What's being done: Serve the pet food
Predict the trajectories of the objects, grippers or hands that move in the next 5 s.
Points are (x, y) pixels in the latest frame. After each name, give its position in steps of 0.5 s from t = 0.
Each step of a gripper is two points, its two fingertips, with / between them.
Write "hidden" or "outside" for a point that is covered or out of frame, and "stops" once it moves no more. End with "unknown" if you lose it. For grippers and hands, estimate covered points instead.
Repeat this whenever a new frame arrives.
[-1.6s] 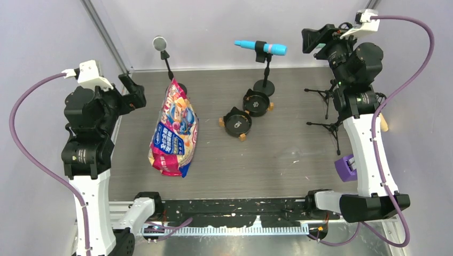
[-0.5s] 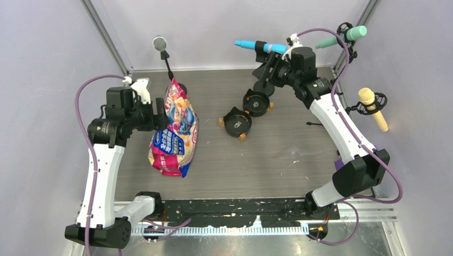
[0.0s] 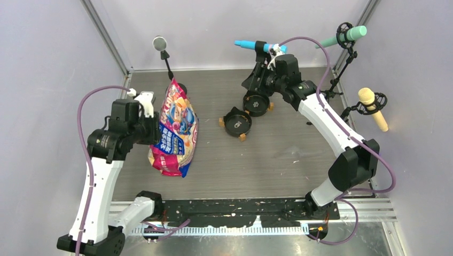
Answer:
robot's left gripper: (154, 134)/(161, 135) (160, 136)/(160, 136) (170, 133)/(170, 133) (147, 114)/(166, 110) (157, 113)/(165, 109) (159, 113)/(164, 109) (161, 112)/(165, 109) (162, 112)/(165, 110) (162, 113)/(166, 110) stops
robot's right gripper: (243, 85)/(253, 88) (237, 85)/(247, 88) (225, 86)/(235, 88) (210, 90)/(219, 91) (176, 105)/(187, 106) (167, 107)/(176, 108) (169, 107)/(176, 108) (168, 109)/(175, 109) stops

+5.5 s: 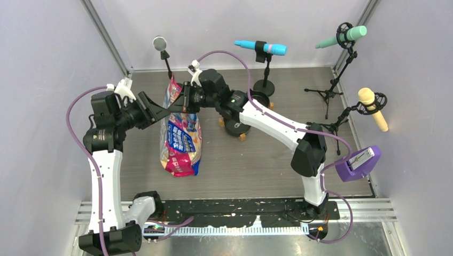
robot's right gripper: (168, 111)/(169, 111) (169, 111)/(169, 111) (180, 112)/(180, 112) (166, 112)/(177, 112) (168, 111)/(171, 111) (169, 113)/(170, 114) (171, 113)/(172, 113) (165, 112)/(170, 112) (168, 112)/(168, 112) (165, 113)/(169, 113) (163, 112)/(167, 113)

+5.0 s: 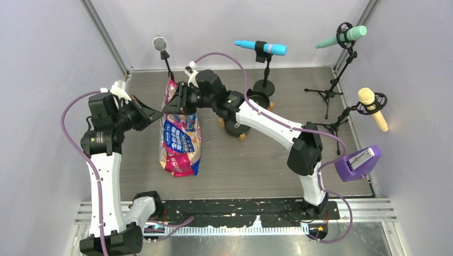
robot's right gripper: (163, 112)/(167, 113) (164, 113)/(165, 113) (180, 115)/(180, 115) (164, 111)/(174, 111) (165, 110)/(167, 110) (165, 111)/(167, 111) (164, 111)/(164, 111) (169, 110)/(169, 110) (174, 111)/(175, 111) (179, 111)/(179, 111) (185, 108)/(186, 108)

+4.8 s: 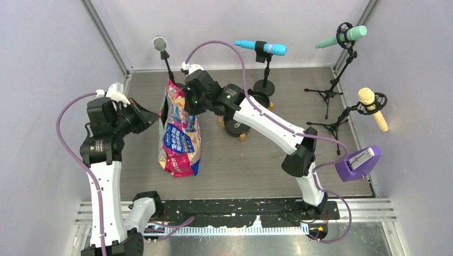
robot's left gripper: (157, 115)/(158, 115) (156, 117)/(164, 113) (158, 115)/(167, 109) (160, 113)/(167, 109) (166, 114)/(170, 112) (164, 113)/(164, 113) stops
robot's right gripper: (186, 109)/(187, 109) (173, 109)/(183, 107) (167, 111)/(175, 110) (167, 110)/(172, 110) (169, 110)/(175, 109) (174, 108)/(175, 108) (184, 103)/(184, 103) (171, 105)/(179, 102) (166, 107)/(176, 104) (174, 99)/(186, 95) (170, 101)/(182, 99)

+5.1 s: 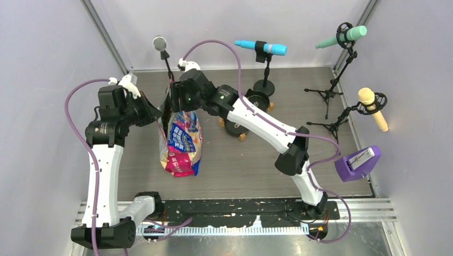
robot's left gripper: (161, 113)/(161, 113) (162, 113)/(162, 113) (166, 112)/(166, 112) (166, 111)/(166, 111) (165, 112)/(165, 112) (163, 111)/(167, 109) (164, 104)/(174, 102) (162, 106)/(162, 106) (163, 102)/(163, 102) (152, 86)/(166, 85) (189, 98)/(200, 105)
robot's right gripper: (171, 106)/(184, 103) (174, 107)/(176, 107) (184, 104)/(185, 104) (192, 100)/(193, 99) (199, 89)/(199, 89) (196, 88)/(202, 85) (206, 95)/(218, 90) (247, 96)/(260, 95) (274, 120)/(291, 125) (284, 138)/(296, 147) (286, 146)/(291, 153)

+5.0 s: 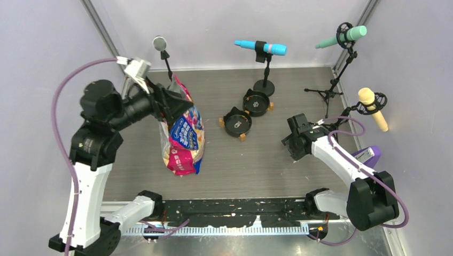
clear plastic scoop: (294, 153) (291, 150) (279, 132) (266, 127) (260, 124) (253, 113) (240, 96) (228, 85) (222, 83) (218, 81) (219, 77)
robot's left gripper: (182, 94)/(194, 100) (218, 116)/(229, 124) (231, 120)/(249, 130) (250, 122)/(265, 132) (254, 123)/(255, 123) (245, 113)/(246, 113) (221, 97)/(222, 97) (211, 91)/(212, 91) (204, 88)/(205, 87) (202, 86)/(203, 86) (167, 83)/(182, 80)
robot's right gripper: (285, 146)/(292, 155) (286, 147)/(286, 148) (278, 125)/(278, 126) (264, 120)/(264, 120) (260, 115)/(261, 115) (263, 105)/(270, 121) (266, 88)/(279, 100) (249, 73)/(256, 79) (244, 78)/(245, 78) (241, 76)/(241, 76) (242, 73)/(243, 74)

